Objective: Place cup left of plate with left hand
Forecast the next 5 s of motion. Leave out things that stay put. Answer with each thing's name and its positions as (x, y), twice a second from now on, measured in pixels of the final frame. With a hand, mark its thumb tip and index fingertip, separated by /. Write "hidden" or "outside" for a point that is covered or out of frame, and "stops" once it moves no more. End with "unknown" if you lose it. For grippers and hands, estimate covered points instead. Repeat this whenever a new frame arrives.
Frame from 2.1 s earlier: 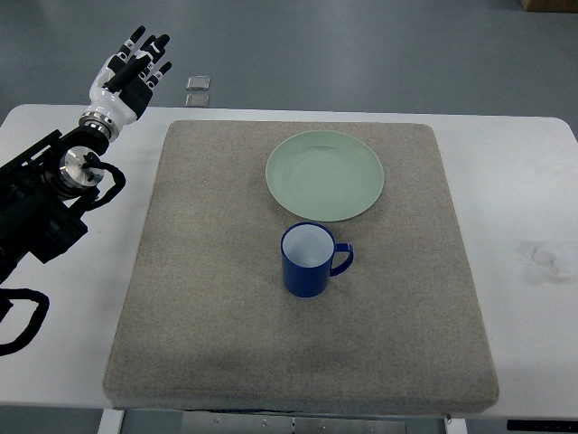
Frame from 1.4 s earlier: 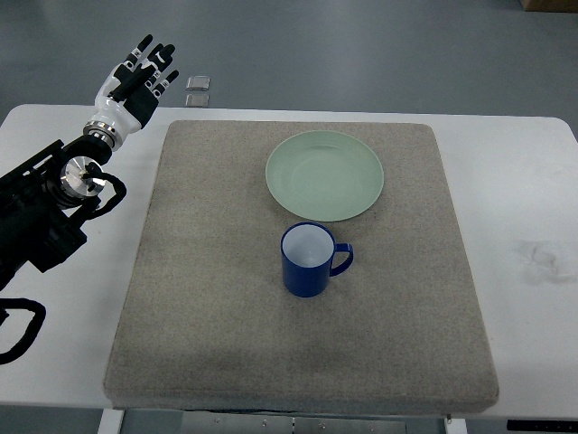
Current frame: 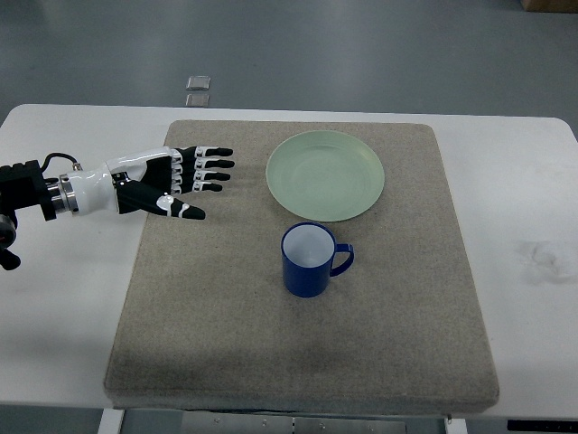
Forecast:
blue mug with white interior: (312, 259) (312, 259) (312, 259) (312, 259) (312, 259) (312, 259) (312, 259) (312, 261) (312, 262) (311, 250) (301, 214)
black and white robot hand: (202, 215)/(230, 152) (222, 240)/(256, 173) (244, 272)/(281, 203) (263, 275)/(297, 207) (283, 278)/(314, 211) (297, 280)/(326, 213) (308, 281)/(336, 214) (313, 287)/(341, 225) (316, 283)/(341, 232) (317, 267)/(338, 224) (311, 230)/(326, 185)

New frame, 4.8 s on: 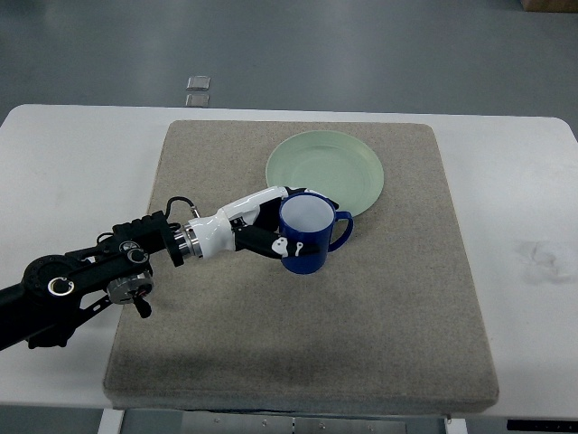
blue mug with white interior: (310, 232) (289, 186) (242, 153) (205, 145) (184, 140) (188, 142) (190, 150) (190, 155) stops
black and white robot hand: (317, 250)/(336, 205) (301, 200)/(311, 155) (259, 161)/(259, 120) (223, 148)/(215, 113) (202, 139)/(189, 108) (208, 142)/(193, 110) (212, 149)/(195, 114) (213, 151)/(191, 108) (201, 142)/(173, 94) (160, 101)/(125, 61) (134, 40)/(100, 18)

